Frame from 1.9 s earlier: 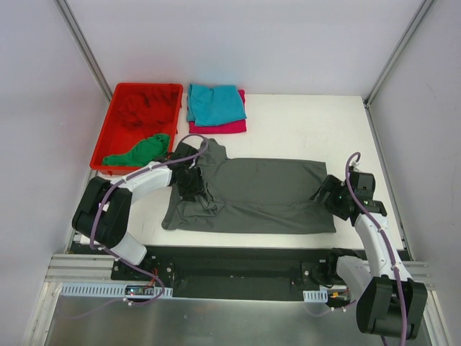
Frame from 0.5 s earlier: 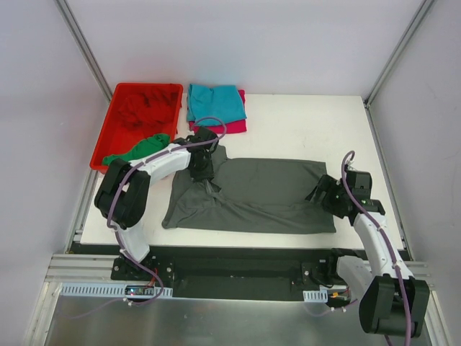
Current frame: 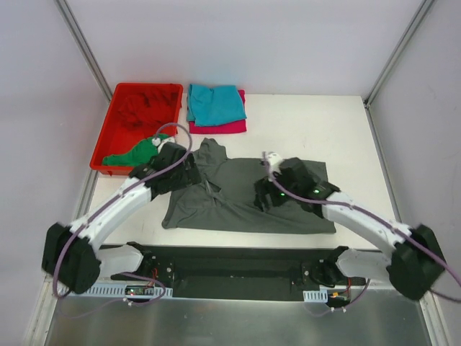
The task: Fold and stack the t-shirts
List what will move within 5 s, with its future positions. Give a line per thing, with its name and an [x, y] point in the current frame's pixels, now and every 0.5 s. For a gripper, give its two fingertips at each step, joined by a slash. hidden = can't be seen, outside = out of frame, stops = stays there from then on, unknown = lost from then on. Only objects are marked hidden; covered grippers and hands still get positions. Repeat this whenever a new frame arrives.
robot's left gripper: [174, 186]/[199, 179] [174, 219]/[195, 208] [176, 215]/[196, 202] [174, 214]/[194, 203] [169, 202]/[191, 191] [188, 210]/[209, 202] [181, 213]/[203, 204] [171, 218]/[193, 207] [168, 208]/[191, 197] [198, 195]/[216, 185] [201, 202]/[218, 191]
robot's right gripper: [255, 203]/[271, 193] [210, 200]/[220, 185] [222, 189]/[234, 175] [237, 168]/[252, 159] [248, 185]/[266, 177] [272, 206]/[294, 206] [287, 207]/[308, 214] [294, 201]/[314, 212] [298, 201]/[321, 207] [231, 196]/[244, 192] [213, 193]/[224, 194]

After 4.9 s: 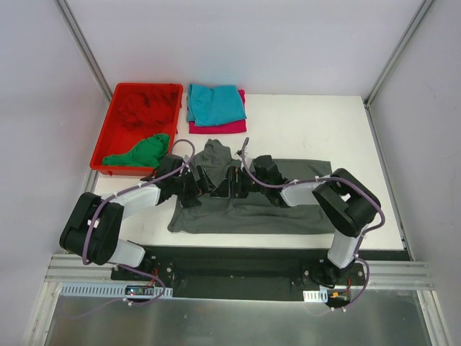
robot's left gripper: [201, 202]/[218, 191] [196, 206]/[214, 195] [194, 187]/[213, 178] [198, 135]/[218, 130] [196, 145]/[208, 144] [198, 150]/[202, 149] stops
robot's right gripper: [211, 194]/[222, 194] [220, 190]/[232, 191] [260, 156]/[279, 155] [303, 176]/[328, 178] [305, 180]/[330, 183] [308, 182]/[333, 184] [310, 180]/[335, 182] [316, 153]/[335, 160] [316, 162]/[325, 166] [314, 160]/[323, 164] [314, 155]/[323, 160]

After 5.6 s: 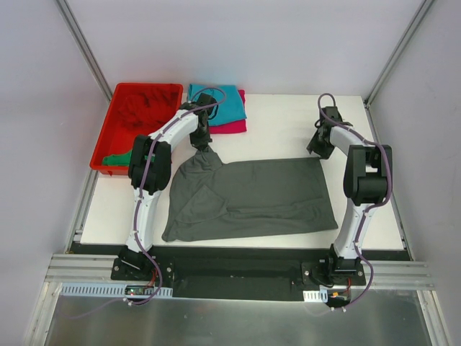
dark grey t-shirt: [248, 197] [248, 197] [248, 197] [248, 197] [249, 198] [250, 200] [252, 206] [254, 207] [255, 208] [255, 210] [253, 213]
robot's left gripper: [202, 149]/[202, 149] [203, 152]/[204, 152] [204, 150]/[204, 150] [204, 151]/[205, 151] [201, 157]/[202, 157] [201, 177]/[201, 177] [190, 189]/[191, 189] [190, 199]/[190, 198] [194, 211]/[194, 211] [191, 222]/[191, 221] [180, 231]/[203, 222]
robot's right gripper: [312, 153]/[320, 157] [317, 156]/[319, 158] [314, 156]/[321, 159] [317, 160]/[321, 161] [313, 164]/[313, 164] [315, 166]/[315, 166] [321, 166]/[321, 166] [323, 161]/[323, 161] [323, 160]/[323, 160] [321, 166]/[321, 166] [322, 172]/[343, 181]

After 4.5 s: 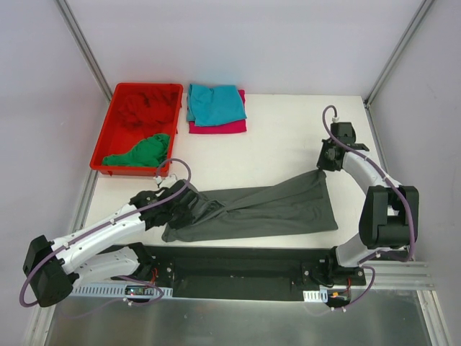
dark grey t-shirt: [255, 210] [253, 213] [251, 213] [251, 213] [250, 213] [251, 211] [253, 206] [250, 201] [247, 196] [262, 190] [267, 193]
robot's left gripper: [191, 222]/[191, 221] [180, 231]/[204, 222] [187, 201]/[209, 191] [182, 212]/[203, 200] [181, 212]/[201, 199] [181, 212]/[200, 199] [184, 200]/[204, 188] [202, 169]/[220, 157] [224, 151]/[241, 139] [270, 139]/[285, 129] [275, 138]/[290, 128]
robot's right gripper: [321, 167]/[321, 167] [322, 171]/[343, 181] [251, 185]/[265, 182] [206, 218]/[209, 203] [205, 229]/[208, 215] [224, 238]/[230, 222] [256, 201]/[276, 194] [258, 207]/[278, 202] [226, 246]/[243, 235] [252, 217]/[273, 212] [273, 195]/[296, 197]

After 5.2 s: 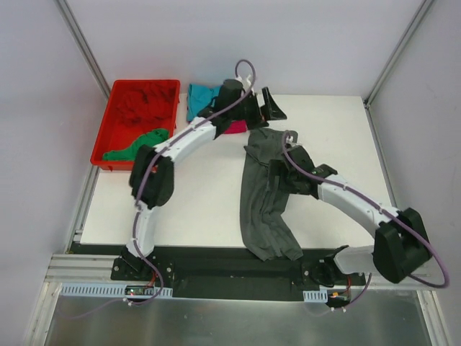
dark grey t-shirt: [269, 194] [269, 192] [272, 190] [269, 171] stops
robot's left gripper: [270, 124]/[286, 116] [224, 158]/[242, 154] [195, 188]/[215, 185] [197, 193]/[218, 189] [220, 203]/[240, 202] [236, 213]/[244, 214] [237, 215]/[238, 215] stops
robot's right gripper: [268, 187]/[291, 189] [259, 170]/[281, 171] [264, 160]/[285, 162] [265, 139]/[285, 144] [274, 156]/[297, 158] [271, 219]/[286, 221] [273, 223]/[284, 224] [276, 223]/[278, 223] [281, 222]/[282, 222] [265, 223]/[271, 222] [249, 219]/[269, 212]

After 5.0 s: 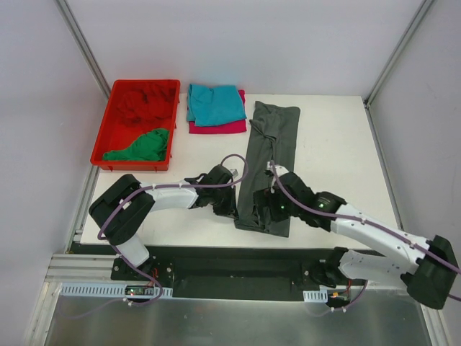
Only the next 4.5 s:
dark grey t-shirt: [269, 169] [269, 170] [270, 172] [268, 176] [263, 184] [262, 183] [264, 169] [264, 165] stops
robot's left gripper: [238, 217]/[238, 217] [238, 218]/[239, 218] [238, 218]/[239, 218] [235, 224]/[235, 224] [225, 239]/[226, 239] [234, 223]/[234, 223] [245, 185]/[245, 185] [248, 167]/[249, 167] [247, 160]/[247, 160] [235, 164]/[252, 158]
robot's right gripper: [252, 217]/[273, 210] [279, 224]/[298, 227] [284, 235]/[287, 236] [290, 241]/[290, 241] [278, 250]/[278, 250] [278, 234]/[278, 234] [285, 198]/[285, 198] [286, 177]/[286, 177] [287, 170]/[287, 170] [280, 166]/[292, 170]

